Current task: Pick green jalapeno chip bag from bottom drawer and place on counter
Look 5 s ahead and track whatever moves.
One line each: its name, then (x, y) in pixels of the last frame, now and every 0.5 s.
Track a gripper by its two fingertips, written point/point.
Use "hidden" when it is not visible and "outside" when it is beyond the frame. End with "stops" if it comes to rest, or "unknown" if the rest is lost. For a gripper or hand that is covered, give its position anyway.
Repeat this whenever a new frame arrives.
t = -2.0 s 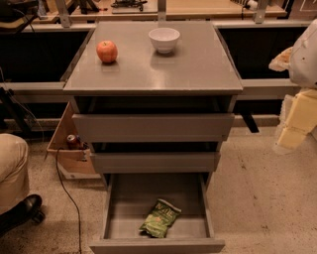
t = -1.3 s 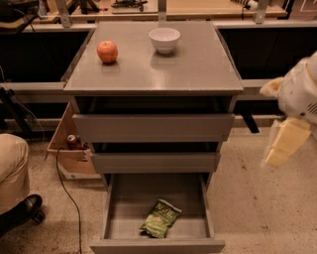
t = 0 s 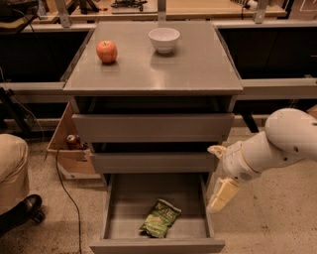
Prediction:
robot gripper: (209, 149)/(209, 211) (207, 150)/(206, 210) (200, 152)/(194, 208) (191, 157)/(182, 206) (183, 163)/(174, 208) (175, 170)/(167, 213) (167, 177)/(160, 217) (165, 180)/(158, 219) (164, 183)/(158, 221) (164, 187)/(157, 224) (164, 191)/(156, 227)

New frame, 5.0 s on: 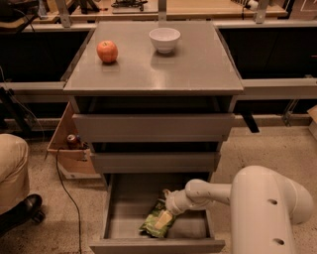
green jalapeno chip bag: (160, 218) (160, 218) (159, 218) (159, 218) (158, 219) (157, 219) (154, 216) (156, 214) (163, 209) (171, 203) (175, 199)
robot gripper: (164, 191)/(156, 227) (165, 196)/(156, 229) (165, 199)/(156, 232) (163, 202)/(155, 227) (161, 205)/(155, 223) (159, 207)/(154, 220) (158, 206)/(153, 216) (160, 204)/(156, 213) (168, 199)/(164, 208) (176, 193)/(172, 203) (181, 189)/(177, 198)

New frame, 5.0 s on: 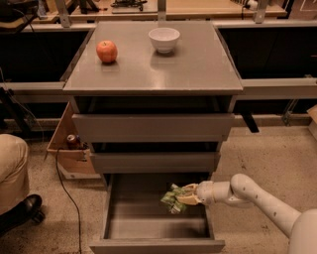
green jalapeno chip bag: (175, 199) (183, 187) (189, 171) (193, 153) (193, 148) (193, 123) (192, 99) (192, 70) (192, 42) (191, 39) (187, 40)
robot gripper: (181, 189)/(177, 198) (189, 176)/(184, 186) (195, 158)/(190, 169) (200, 140)/(195, 152) (201, 133)/(196, 146) (202, 108)/(196, 122) (202, 82)/(196, 98) (202, 54)/(196, 70) (203, 26)/(196, 42) (201, 24)/(194, 38) (197, 27)/(190, 40)

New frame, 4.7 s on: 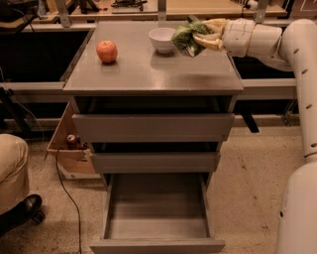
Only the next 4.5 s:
green jalapeno chip bag: (190, 38) (186, 42) (182, 46) (178, 49) (176, 50) (176, 52) (179, 54) stops
robot gripper: (200, 24)/(193, 37) (195, 29)/(188, 41) (190, 34)/(184, 45) (186, 37)/(178, 49) (183, 35)/(173, 53) (184, 30)/(167, 62) (188, 22)/(165, 69) (189, 17)/(168, 71) (198, 14)/(182, 73) (232, 18)/(210, 81)

